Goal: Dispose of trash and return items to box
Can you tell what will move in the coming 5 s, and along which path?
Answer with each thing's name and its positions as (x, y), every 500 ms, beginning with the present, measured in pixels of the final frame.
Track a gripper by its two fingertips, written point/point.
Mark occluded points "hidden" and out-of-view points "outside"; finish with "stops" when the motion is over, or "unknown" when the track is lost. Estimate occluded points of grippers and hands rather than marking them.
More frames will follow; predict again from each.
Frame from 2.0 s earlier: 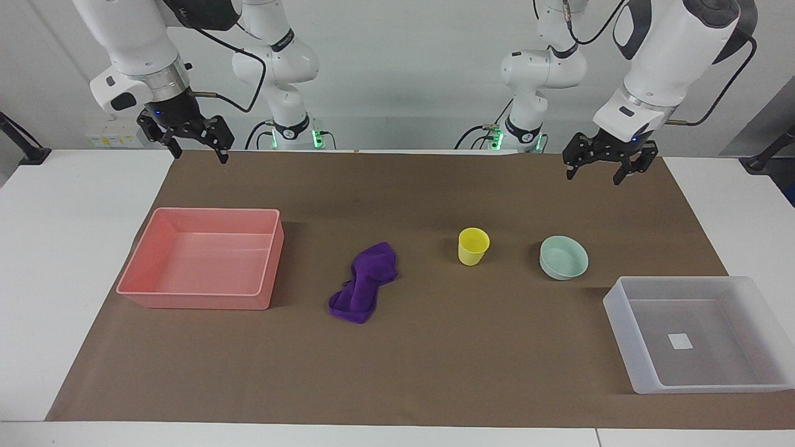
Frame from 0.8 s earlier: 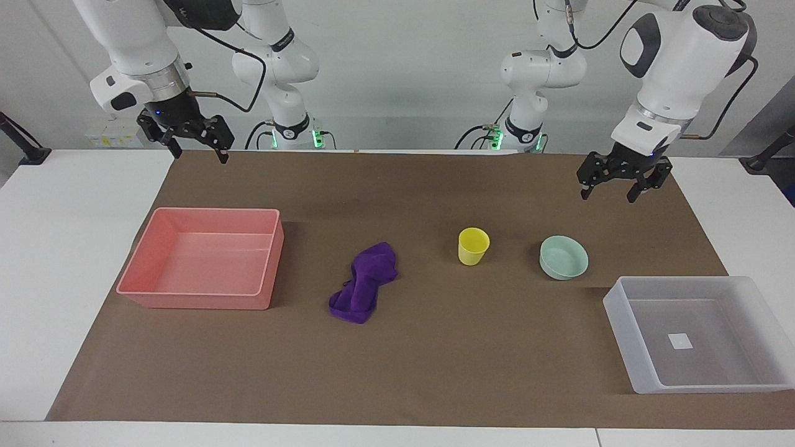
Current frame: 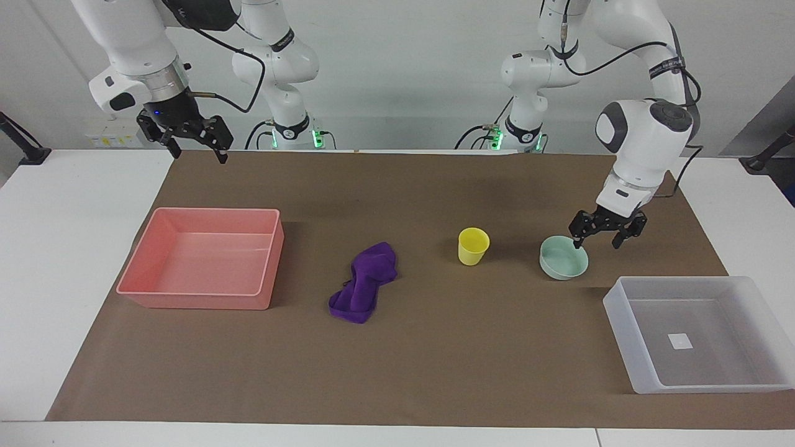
pale green bowl: (564, 257) (564, 257) (564, 257) (573, 263) (602, 272) (656, 296) (706, 331) (704, 347) (694, 344) (687, 340) (687, 340)
robot's left gripper: (579, 247)/(615, 247) (573, 266)/(607, 265) (576, 269)/(591, 268) (588, 268)/(590, 268) (621, 271)/(622, 271) (680, 292)/(681, 292) (732, 327)/(734, 326) (728, 342)/(729, 342) (714, 339)/(715, 339) (707, 336)/(717, 332) (701, 330)/(733, 326)
robot's right gripper: (179, 155)/(223, 160) (179, 155)/(223, 160) (178, 154)/(221, 160) (178, 154)/(221, 160) (181, 162)/(224, 166) (255, 215)/(296, 218) (310, 251)/(348, 255) (337, 271)/(374, 273) (351, 281)/(386, 283) (350, 283)/(384, 286) (363, 286)/(368, 286)

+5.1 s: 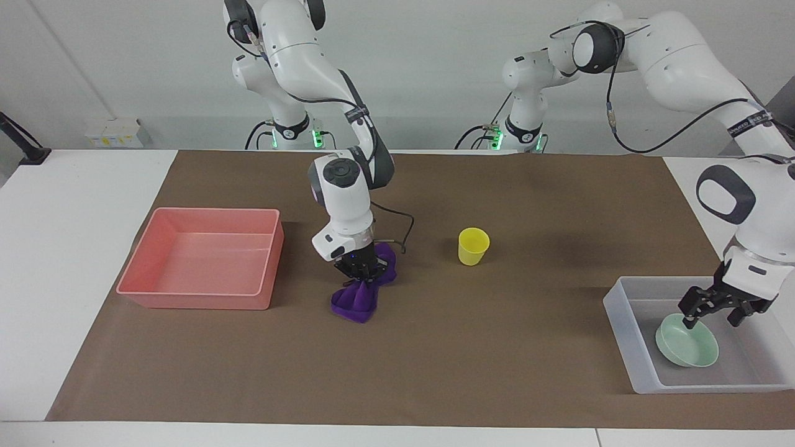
purple cloth: (364, 283) (362, 279) (334, 249) (261, 224) (204, 226) (204, 247) (207, 250) (214, 254) (225, 263) stops
yellow cup: (473, 246) (473, 246) (473, 246) (473, 246) (473, 247) (473, 249) (520, 260) (601, 275) (686, 297) (710, 321) (707, 327)
robot's left gripper: (693, 326)/(732, 323) (626, 287)/(671, 290) (540, 265)/(581, 273) (489, 251)/(525, 258) (469, 247)/(500, 253) (485, 253)/(487, 254) (531, 263)/(533, 263) (622, 275)/(624, 275) (715, 292)/(716, 292) (727, 324)/(729, 324) (726, 325)/(728, 325)
robot's right gripper: (364, 286)/(367, 286) (361, 277)/(363, 277) (328, 244)/(331, 244) (245, 211)/(248, 212) (180, 218)/(183, 218) (193, 244)/(196, 244) (197, 247)/(200, 247) (196, 247)/(210, 248) (183, 244)/(220, 246) (191, 241)/(228, 245) (206, 229)/(245, 234)

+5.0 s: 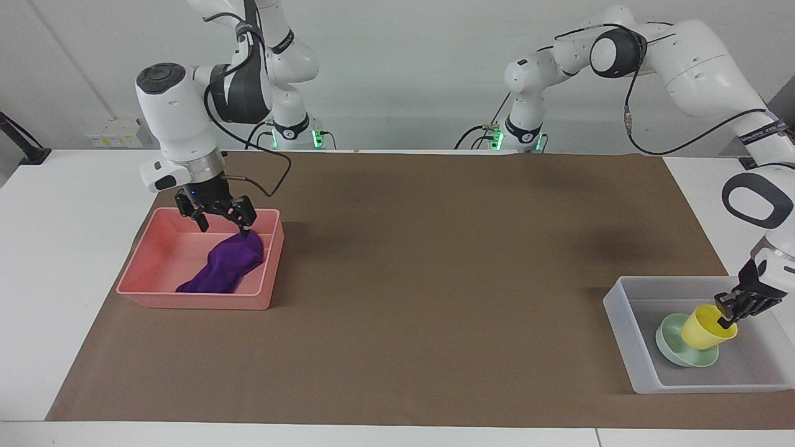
yellow cup: (707, 327) (694, 325) stops
robot's left gripper: (726, 325)/(728, 325) (709, 324)/(711, 324) (705, 324)/(715, 323) (699, 318)/(739, 319) (653, 281)/(698, 288) (593, 247)/(637, 254) (554, 216)/(599, 223) (575, 181)/(623, 187) (571, 180)/(618, 186) (591, 178)/(638, 183) (593, 174)/(639, 178)
robot's right gripper: (206, 228)/(245, 234) (187, 187)/(229, 194) (173, 156)/(216, 164) (175, 159)/(219, 165) stops

